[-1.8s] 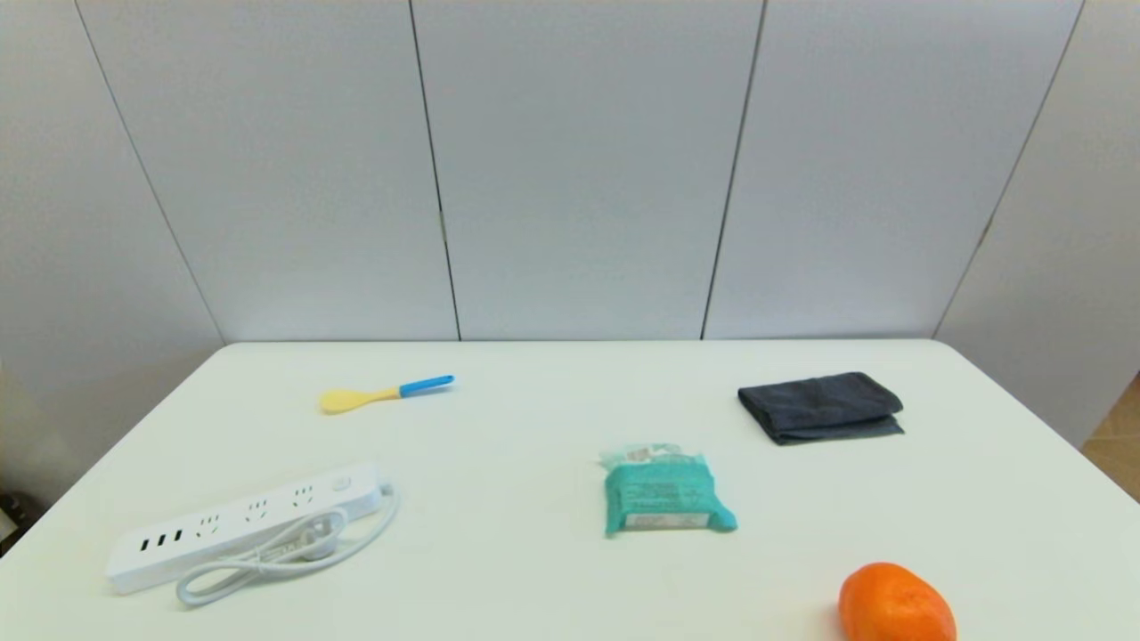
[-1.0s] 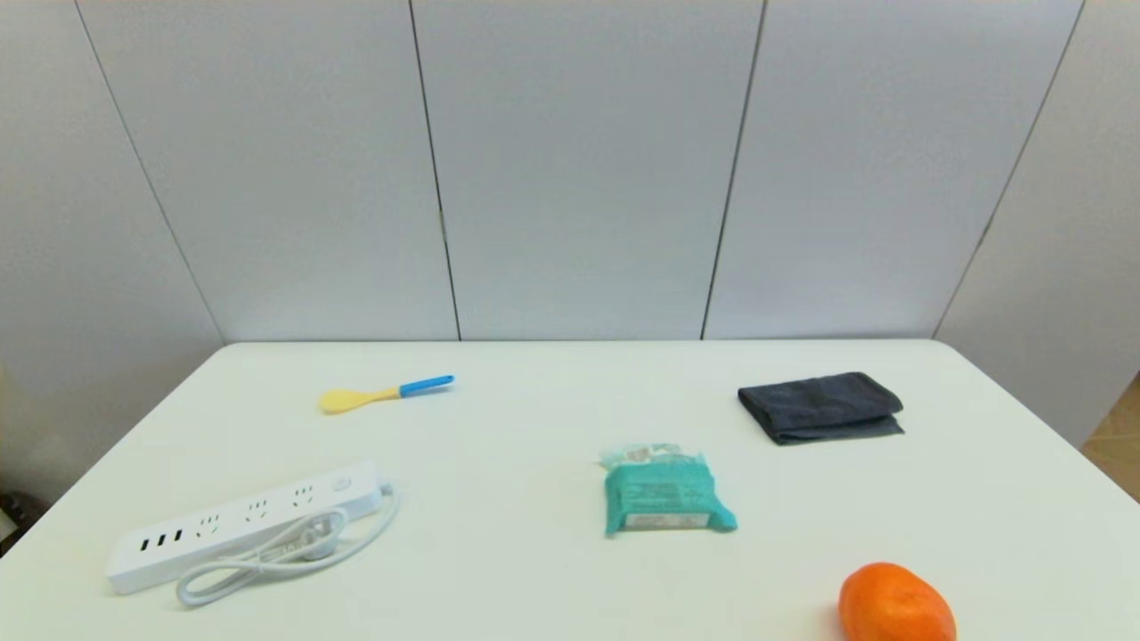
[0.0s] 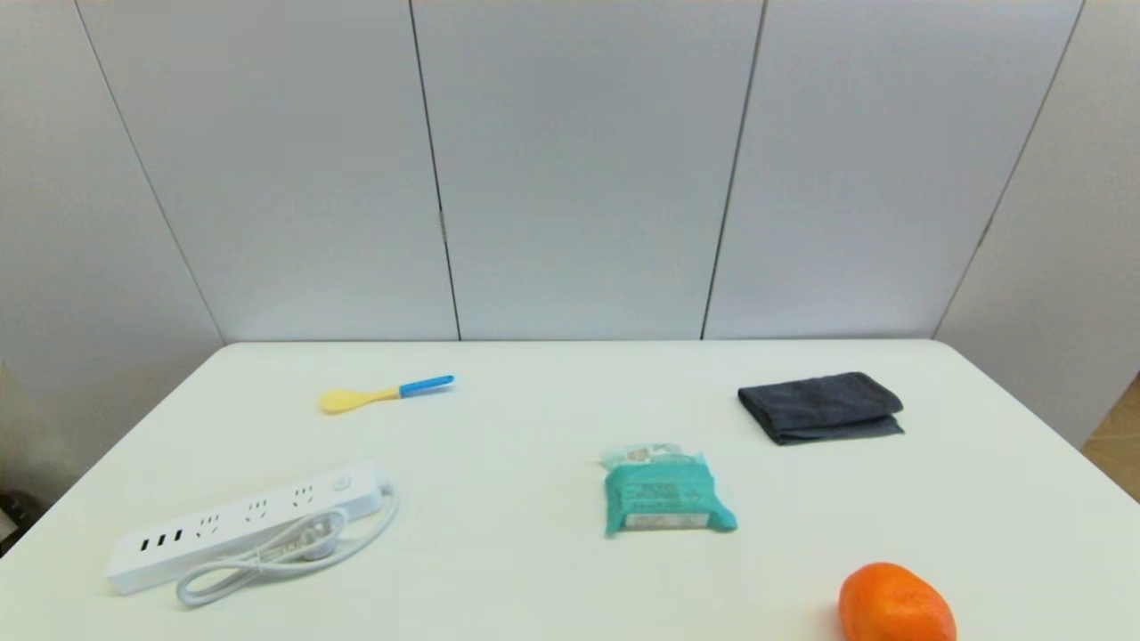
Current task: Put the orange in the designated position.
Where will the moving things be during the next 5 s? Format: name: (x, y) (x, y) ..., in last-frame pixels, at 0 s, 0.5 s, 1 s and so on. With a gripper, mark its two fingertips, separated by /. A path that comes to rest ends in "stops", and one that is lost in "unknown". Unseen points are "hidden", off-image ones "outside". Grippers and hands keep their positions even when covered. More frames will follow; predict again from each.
robot's right gripper: outside outside outside outside (1115, 630)/outside outside/(1087, 606) outside/(1014, 586) (927, 616)/(1000, 576) (895, 632)/(963, 584) (870, 637)/(938, 594) outside/(918, 606)

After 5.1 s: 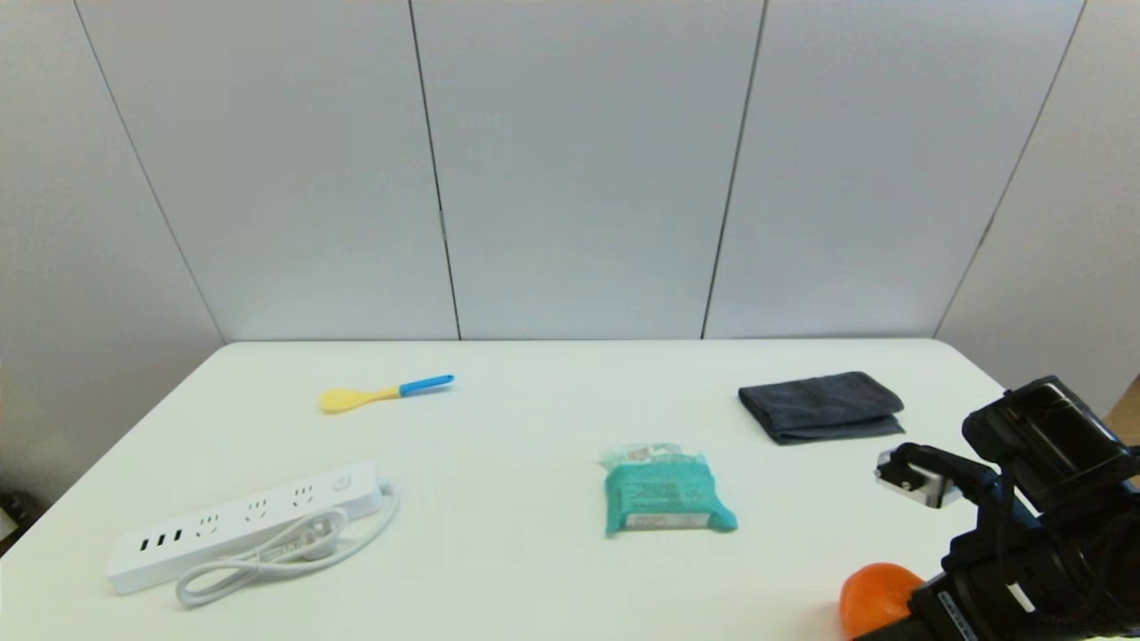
orange: (896, 613) (896, 613) (892, 613) (900, 590) (887, 437) (839, 336) (801, 318) (789, 335) (785, 352) stops
robot's right gripper: outside/(916, 605) outside/(908, 602) (850, 636)/(897, 604) (863, 614)/(912, 584) (857, 440)/(914, 422) (803, 326)/(856, 316) (766, 316)/(811, 309) (766, 346)/(809, 339) (760, 354)/(802, 348) stops

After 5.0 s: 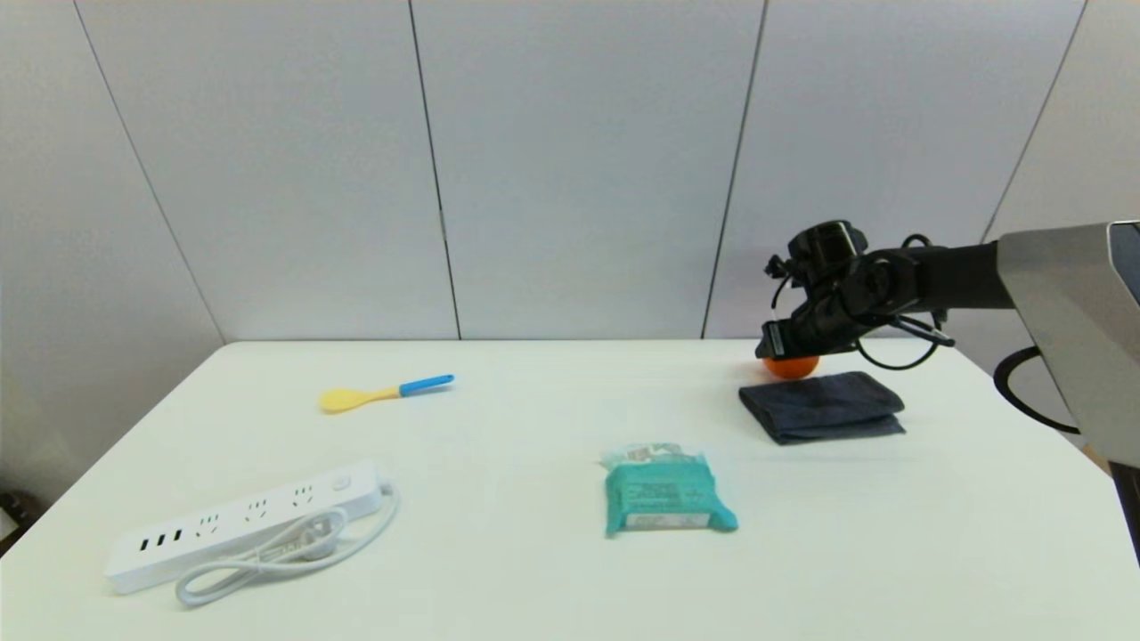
robot's right gripper: (766, 355)/(808, 349) (767, 354)/(809, 348) (765, 358)/(807, 351) (760, 360)/(810, 352) (760, 349)/(818, 340) (781, 322)/(847, 313) (827, 288)/(909, 280) (942, 288)/(1053, 276) outside outside outside

